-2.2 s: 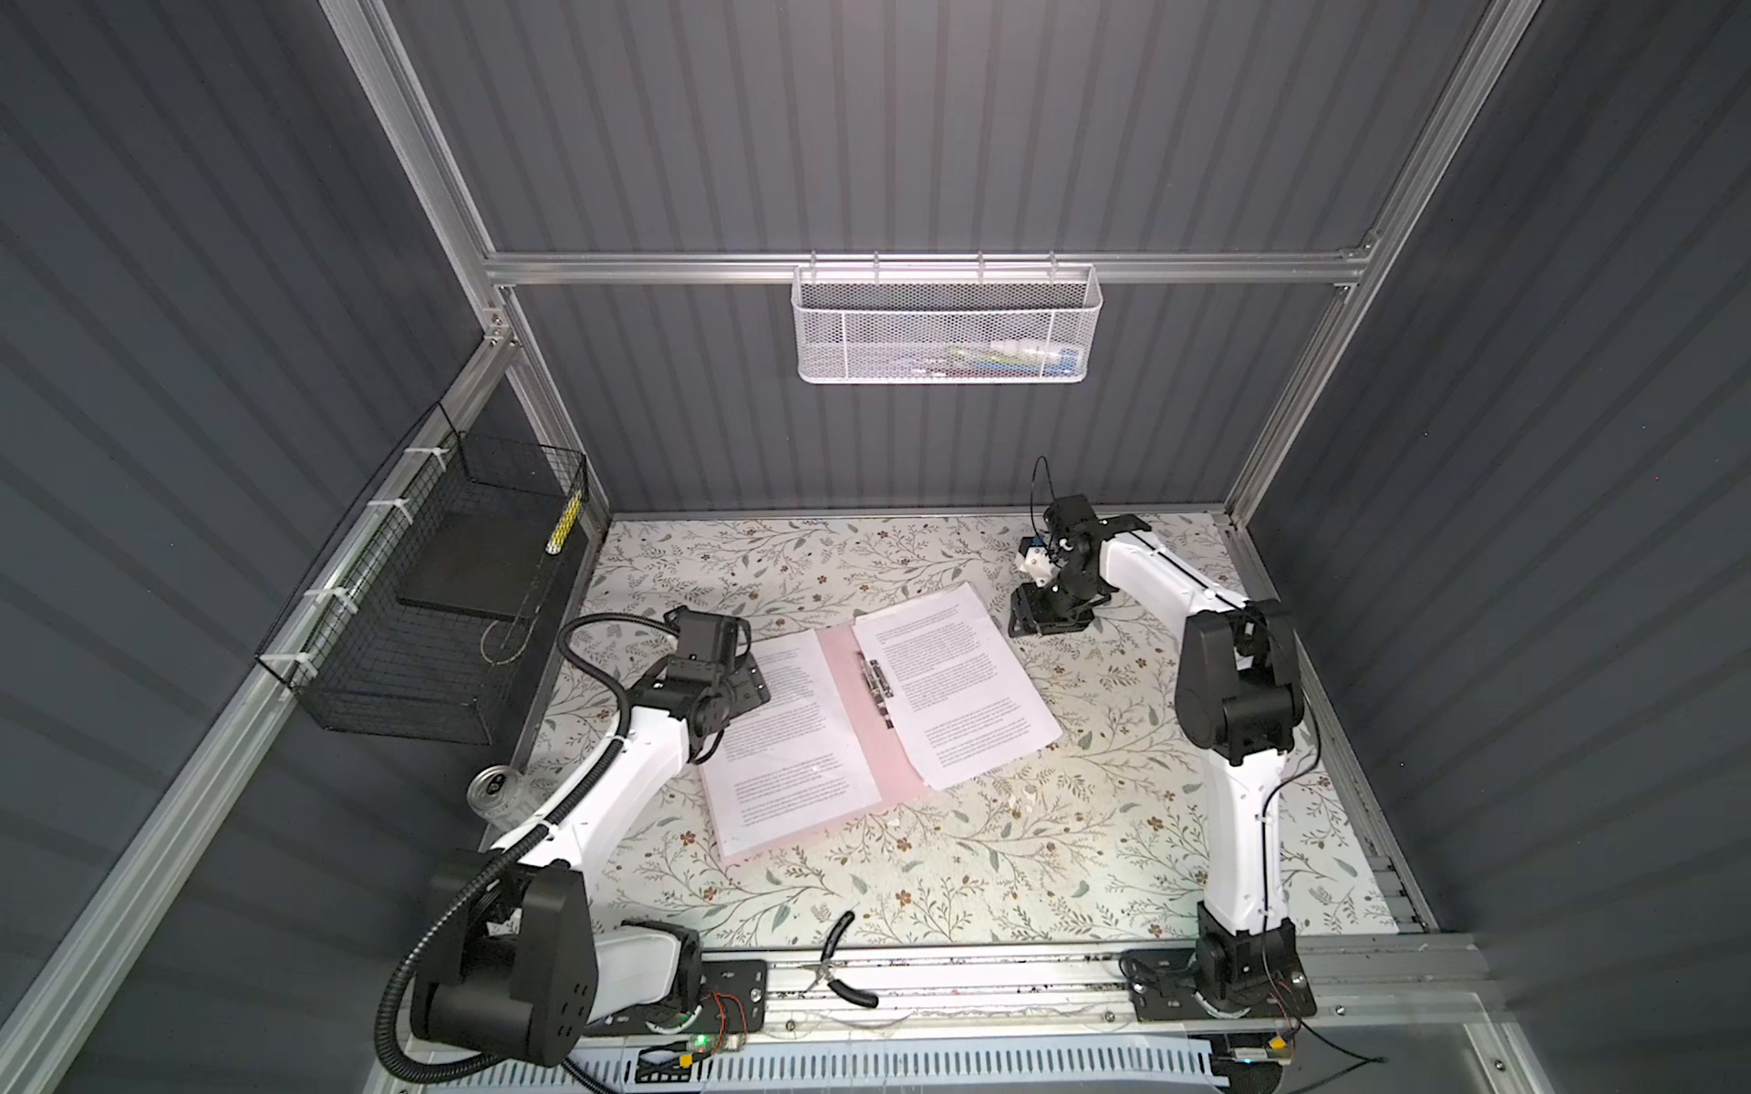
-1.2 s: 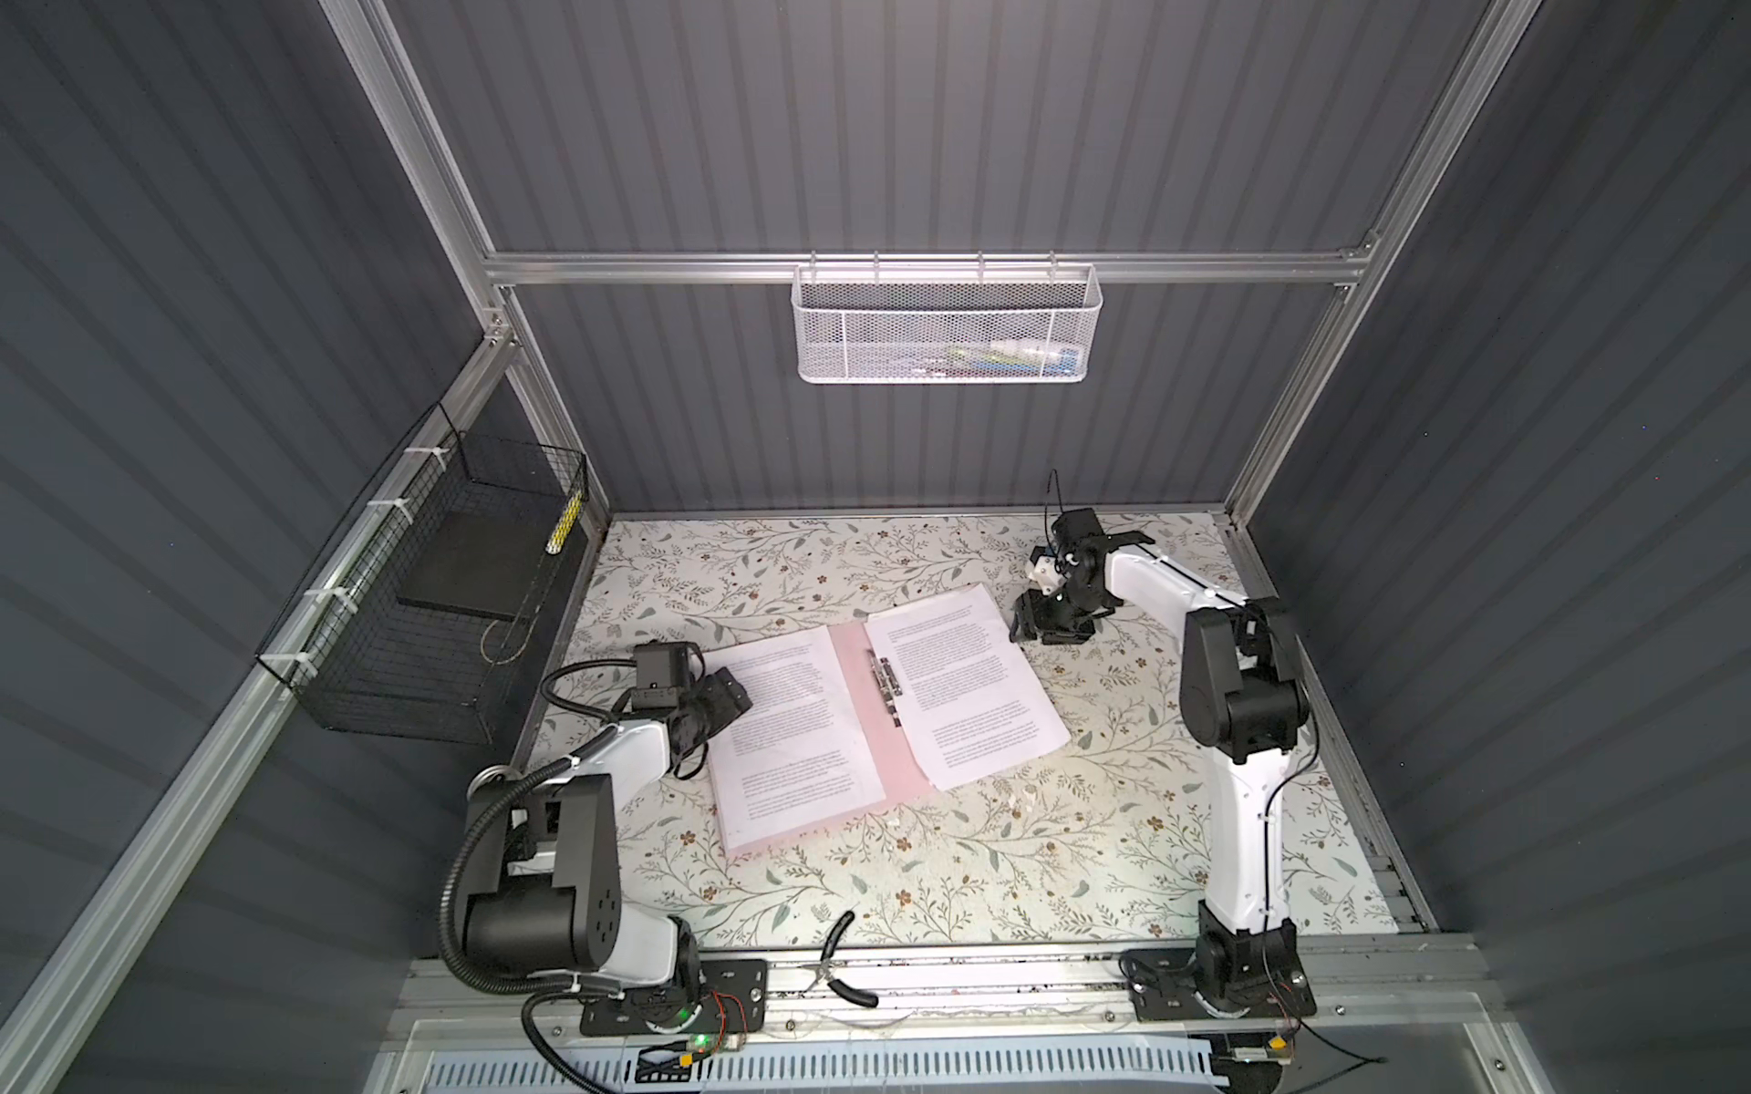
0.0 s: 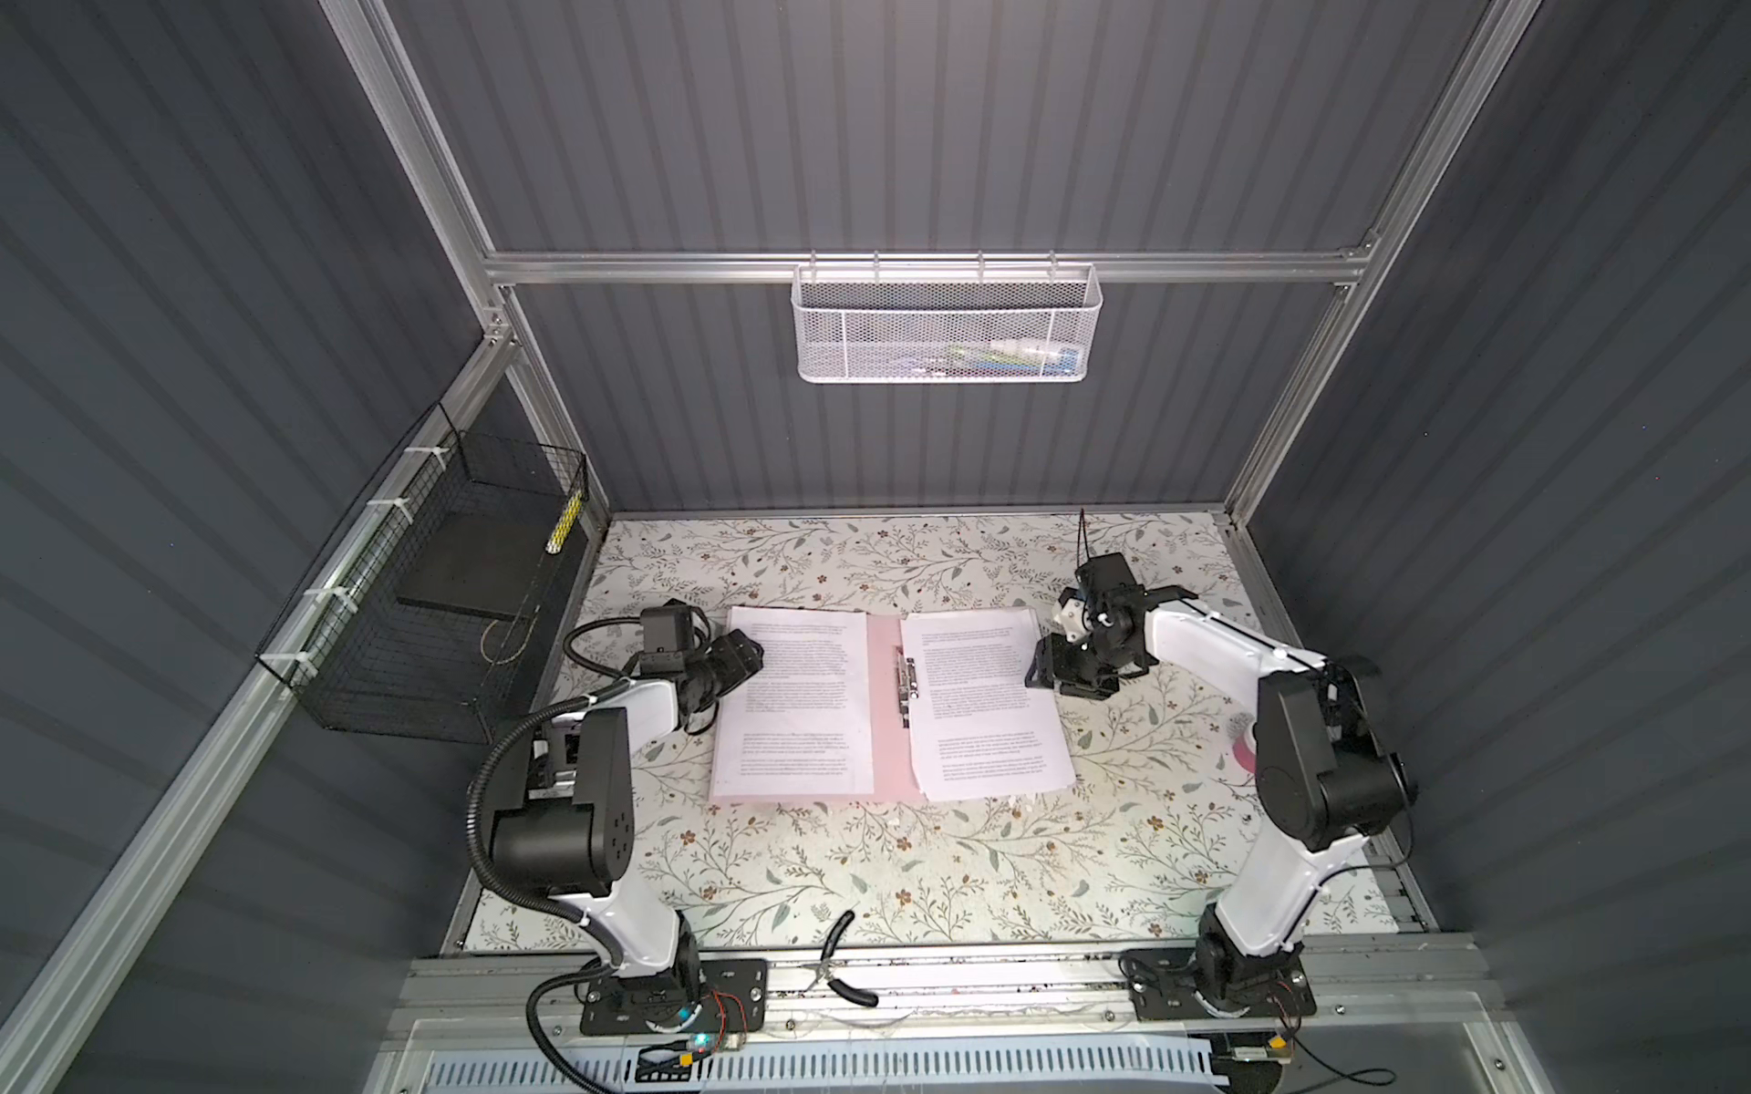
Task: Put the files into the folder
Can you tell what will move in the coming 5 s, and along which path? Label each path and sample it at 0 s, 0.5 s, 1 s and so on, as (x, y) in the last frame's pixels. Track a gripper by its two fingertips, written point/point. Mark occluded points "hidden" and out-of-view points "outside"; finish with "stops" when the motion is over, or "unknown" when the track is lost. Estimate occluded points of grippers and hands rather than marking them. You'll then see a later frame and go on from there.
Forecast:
pink folder with printed sheets: (892, 706) (892, 706) (895, 705) (903, 704) (910, 705) (918, 703) (936, 706) stops
robot's left gripper: (727, 676)/(761, 650) (726, 672)/(761, 647) (731, 666)/(755, 648) (737, 657)/(748, 650) (746, 654)/(746, 653) (754, 650)/(761, 646) (777, 653)/(780, 651) stops
robot's right gripper: (1027, 683)/(1059, 691) (1032, 743)/(1065, 751) (1017, 726)/(1044, 734) (954, 663)/(976, 671) (927, 636)/(946, 645) (921, 642)/(940, 651) (920, 645)/(937, 654) (918, 646)/(936, 655) (920, 649)/(938, 658) (922, 633)/(939, 643) (929, 632)/(948, 641)

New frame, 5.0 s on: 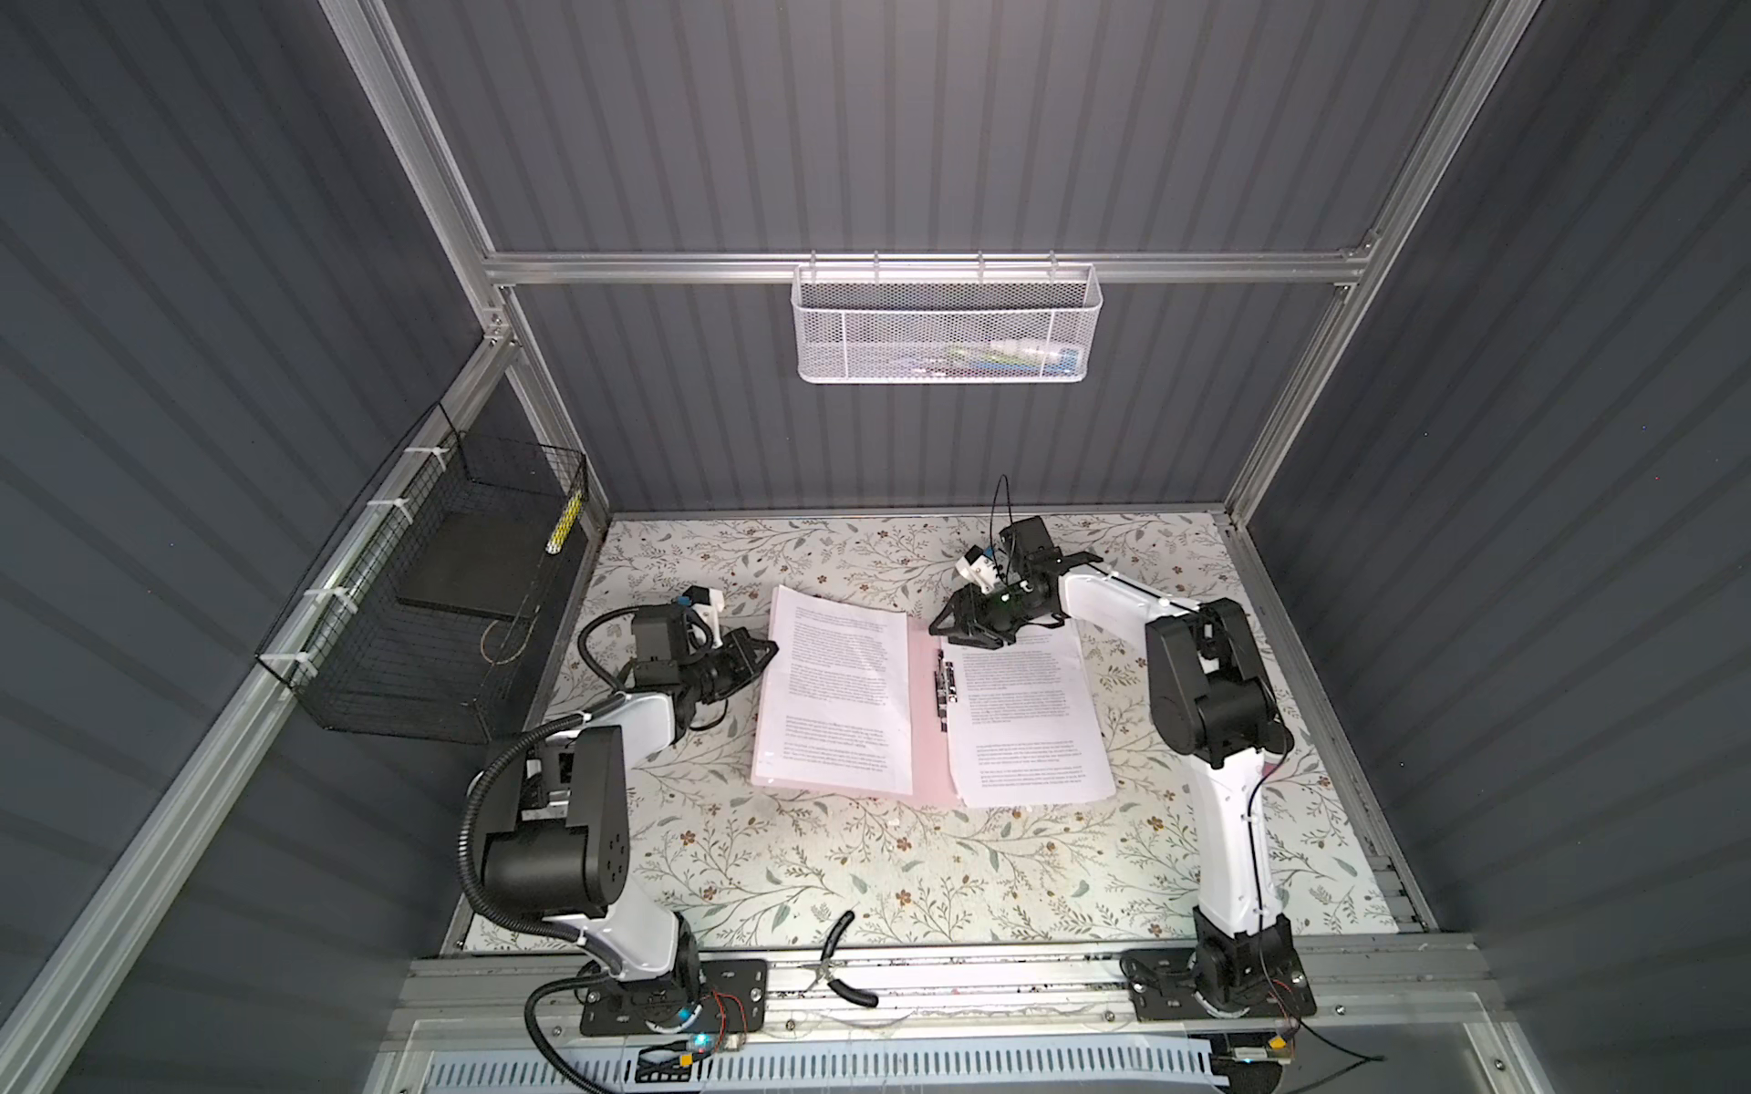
robot's right gripper: (929, 631)/(947, 640) (928, 642)/(947, 651) (918, 643)/(936, 651) (913, 646)/(930, 654) (902, 638)/(919, 646) (909, 684)/(927, 690) (943, 662)/(964, 667) (1042, 702)/(1082, 709) (1087, 720)/(1115, 726) (1084, 732)/(1104, 737) (1086, 734)/(1087, 735)

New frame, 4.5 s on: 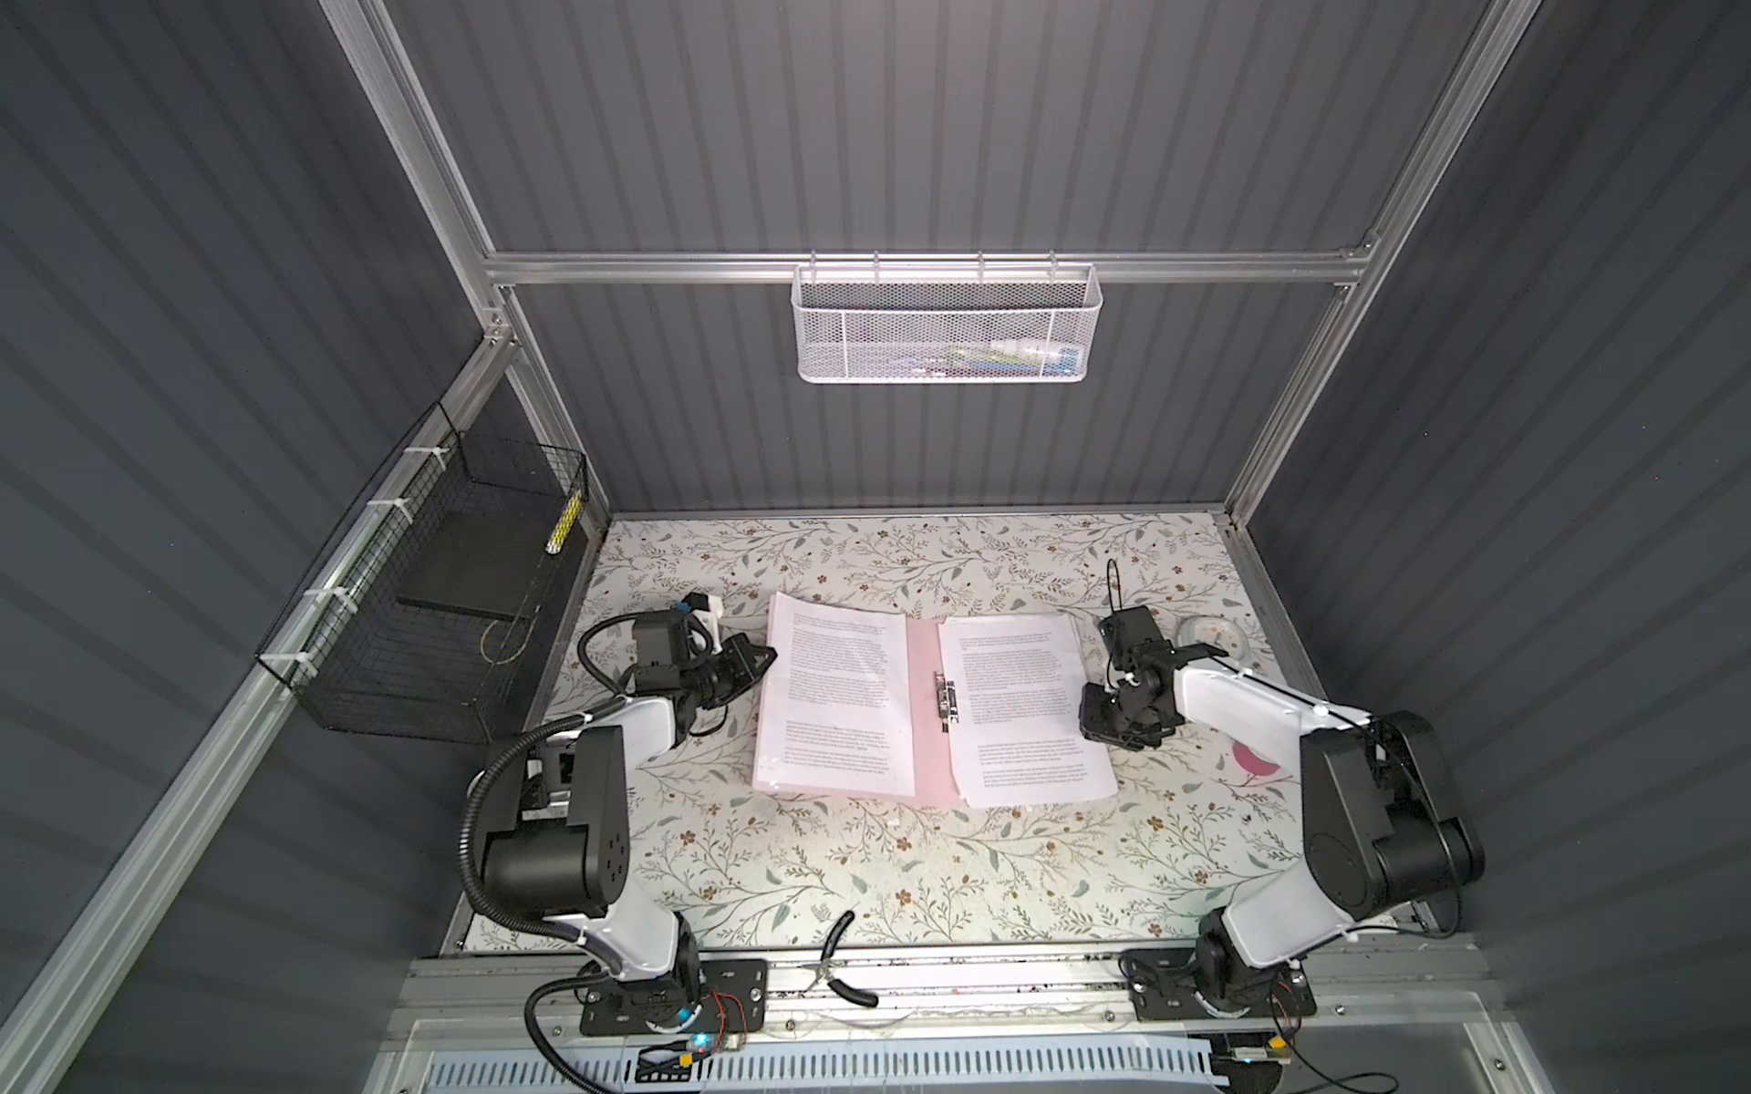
robot's right gripper: (1084, 732)/(1104, 737) (1086, 734)/(1087, 735) (1087, 732)/(1089, 732) (1087, 736)/(1089, 736) (1082, 732)/(1083, 732) (1077, 730)/(1089, 735) (1035, 660)/(1056, 666) (948, 666)/(963, 670) (949, 704)/(960, 710) stops

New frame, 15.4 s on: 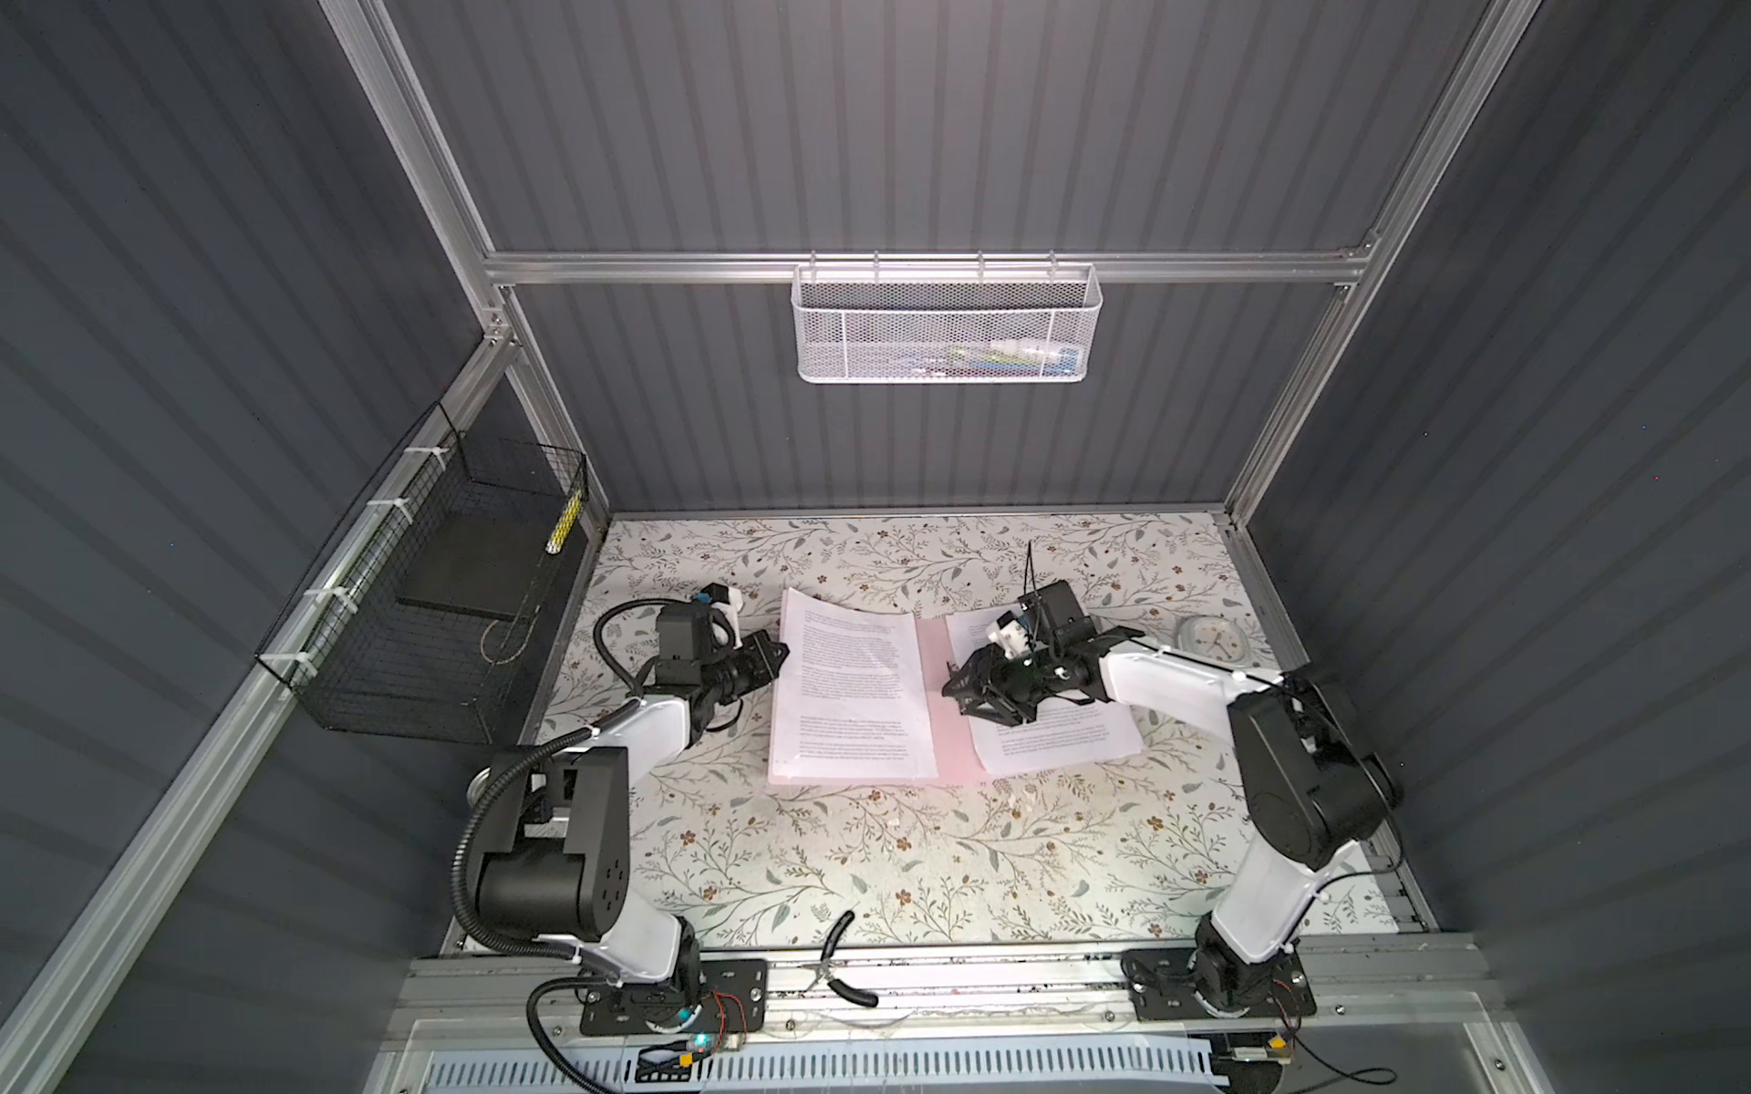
pink folder with printed sheets: (949, 689) (932, 689) (921, 689) (921, 690) (886, 703) (884, 703) (884, 703) (884, 703) (884, 699) (891, 690) (903, 686)
robot's left gripper: (787, 650)/(788, 650) (784, 633)/(784, 633) (782, 611)/(783, 611) (806, 595)/(807, 595) (860, 568)/(868, 562) (789, 596)/(826, 582) (703, 685)/(754, 658) (705, 699)/(747, 668) (739, 668)/(763, 643) (781, 630)/(806, 613) (844, 613)/(869, 601)
robot's right gripper: (944, 692)/(965, 710) (1003, 688)/(1022, 710) (1070, 693)/(1095, 714) (1051, 695)/(1073, 715) (1039, 694)/(1059, 714) (1037, 694)/(1057, 714) (1037, 696)/(1058, 715) (1035, 694)/(1055, 714) stops

